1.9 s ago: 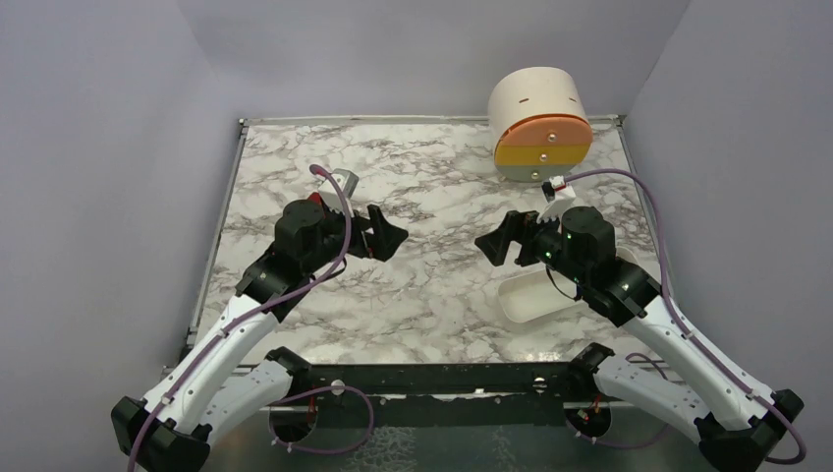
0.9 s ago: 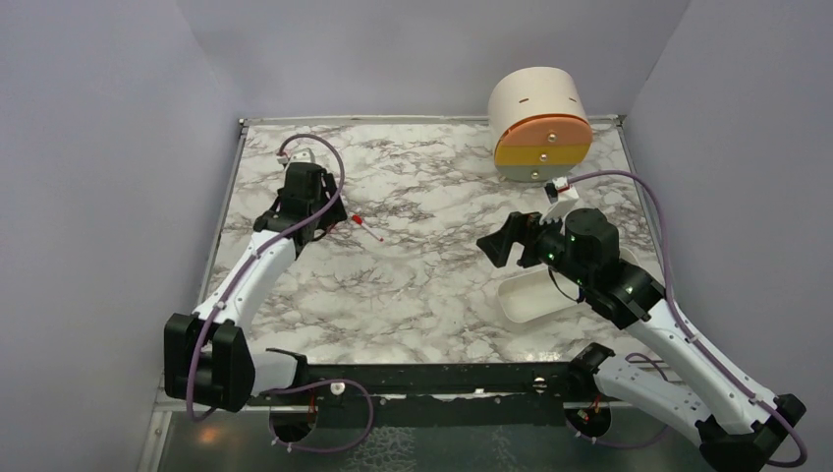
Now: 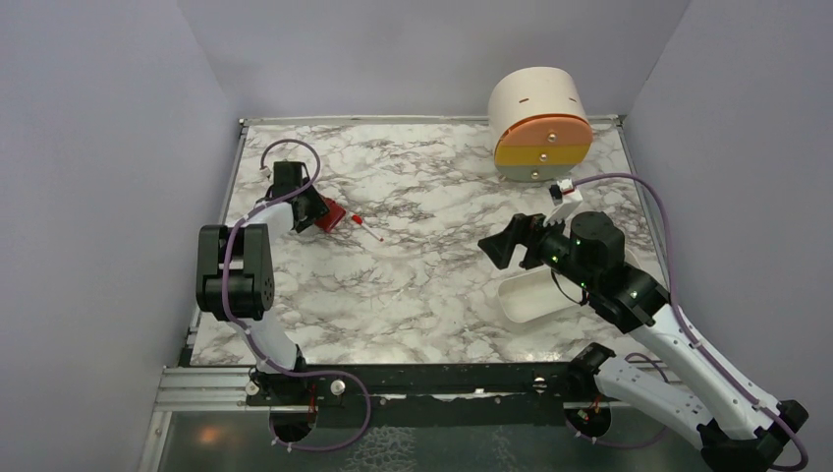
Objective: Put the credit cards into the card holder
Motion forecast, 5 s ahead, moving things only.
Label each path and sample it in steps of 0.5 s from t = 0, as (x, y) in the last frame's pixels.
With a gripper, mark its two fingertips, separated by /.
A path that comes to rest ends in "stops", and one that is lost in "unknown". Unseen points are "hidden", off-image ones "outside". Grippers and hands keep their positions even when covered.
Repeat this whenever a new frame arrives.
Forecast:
red card holder: (325, 213) (325, 215) (324, 241) (352, 260) (381, 278) (398, 288) (401, 289) (400, 289) (400, 288) (406, 285) (409, 289)
robot's left gripper: (310, 221)/(323, 211) (312, 225)/(316, 223) (310, 251)/(314, 249) (335, 271)/(338, 269) (367, 287)/(371, 286) (385, 297)/(392, 294) (384, 290)/(391, 288) (384, 297)/(387, 296) (387, 296)/(390, 296) (397, 292)/(400, 291) (395, 269)/(406, 265)
robot's right gripper: (480, 241)/(512, 234) (479, 243)/(510, 237) (480, 244)/(511, 238) (480, 248)/(510, 243) (468, 261)/(494, 259) (445, 275)/(464, 277) (422, 287)/(441, 288) (407, 294)/(424, 294) (401, 293)/(414, 294) (415, 289)/(416, 289) (455, 285)/(458, 284)

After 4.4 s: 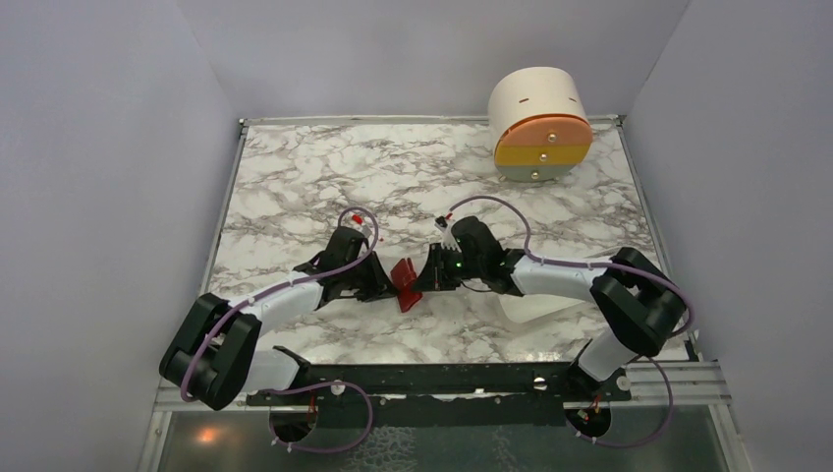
red card holder: (406, 284) (408, 288) (411, 293) (413, 297) (415, 301) stops
robot's left gripper: (396, 292)/(398, 291) (396, 270)/(407, 266) (391, 278)/(402, 275) (388, 287)/(400, 284) (394, 293)/(405, 290) (404, 304)/(416, 302) (404, 304)/(416, 303) (407, 303)/(415, 302) (411, 296)/(412, 296) (412, 293)/(417, 293) (416, 299)/(428, 299)
robot's right gripper: (412, 289)/(414, 289) (452, 284)/(454, 284) (426, 307)/(438, 304) (410, 305)/(426, 300) (417, 295)/(434, 291) (421, 302)/(432, 300) (425, 301)/(426, 301) stops

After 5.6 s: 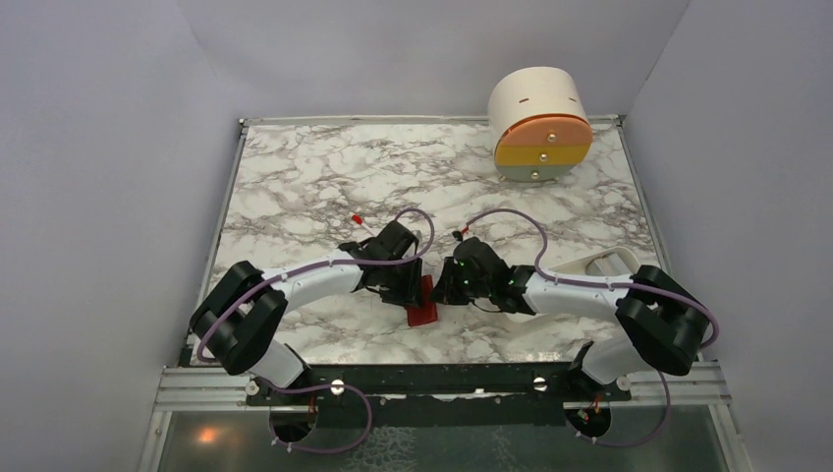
red card holder: (420, 301) (420, 296) (423, 294) (425, 291) (427, 288) (429, 285) stops
robot's left gripper: (409, 304)/(421, 304) (415, 298)/(415, 298) (401, 289)/(401, 289) (410, 278)/(410, 278) (415, 277)/(416, 277) (416, 276)/(416, 276) (413, 280)/(413, 280) (412, 281)/(412, 281) stops
robot's right gripper: (429, 298)/(431, 298) (431, 294)/(432, 294) (433, 292)/(436, 292) (426, 294)/(444, 292) (420, 294)/(440, 292) (423, 297)/(440, 295) (429, 293)/(442, 292) stops

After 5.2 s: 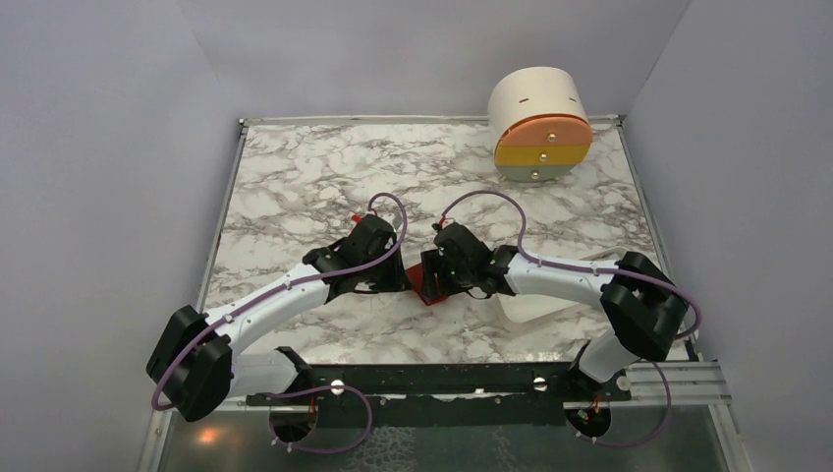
robot's left gripper: (410, 286)/(410, 286) (410, 286)/(410, 286) (409, 286)/(409, 286) (409, 286)/(409, 286) (409, 286)/(409, 286) (408, 286)/(408, 286) (406, 291)/(406, 291) (405, 292)/(405, 292) (381, 285)/(382, 285) (374, 290)/(390, 284) (377, 296)/(393, 290)
robot's right gripper: (423, 291)/(443, 287) (422, 292)/(443, 285) (428, 288)/(438, 285) (432, 281)/(442, 278) (434, 277)/(442, 275) (435, 275)/(442, 273) (433, 273)/(440, 271) (434, 273)/(439, 272) (437, 279)/(439, 278) (438, 289)/(440, 289) (441, 288)/(442, 288)

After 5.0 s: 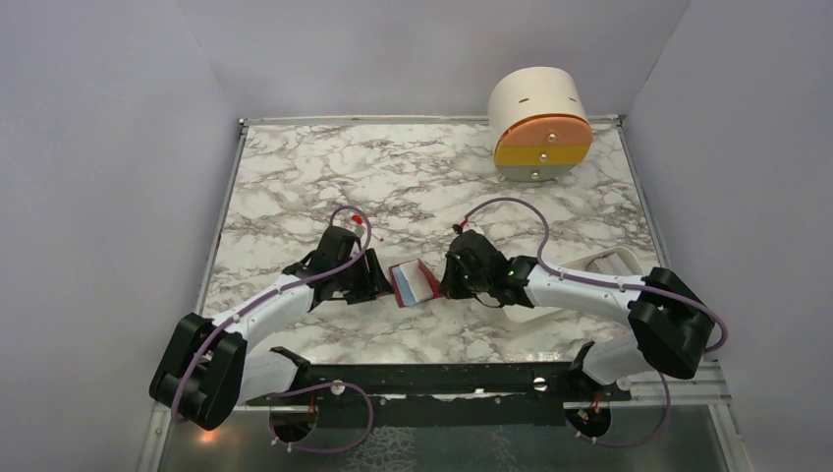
robot's left gripper: (377, 295)/(393, 290) (380, 292)/(396, 287) (388, 283)/(400, 279) (395, 284)/(399, 282) (402, 282)/(404, 281) (403, 282)/(403, 282) (401, 286)/(401, 286) stops
robot's right gripper: (440, 288)/(442, 288) (449, 281)/(451, 281) (453, 285)/(454, 285) (454, 289)/(456, 289) (451, 289)/(453, 289) (442, 275)/(454, 274) (422, 274)/(433, 273) (416, 284)/(428, 283) (417, 288)/(428, 288) stops

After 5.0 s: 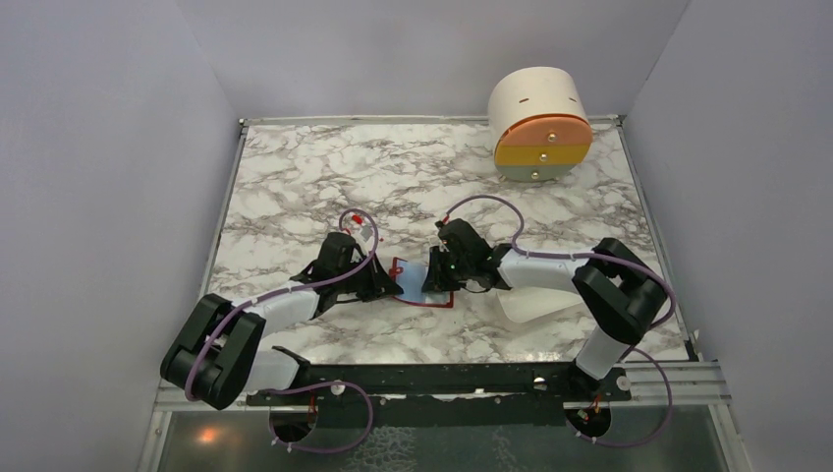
robot's right gripper: (423, 289)/(429, 289) (415, 290)/(438, 287) (404, 294)/(431, 289) (409, 291)/(433, 288) (422, 290)/(442, 288) (437, 291)/(452, 290) (440, 294)/(452, 292) (441, 294)/(452, 293) (440, 291)/(452, 289) (469, 253)/(484, 252) (502, 268)/(520, 271)

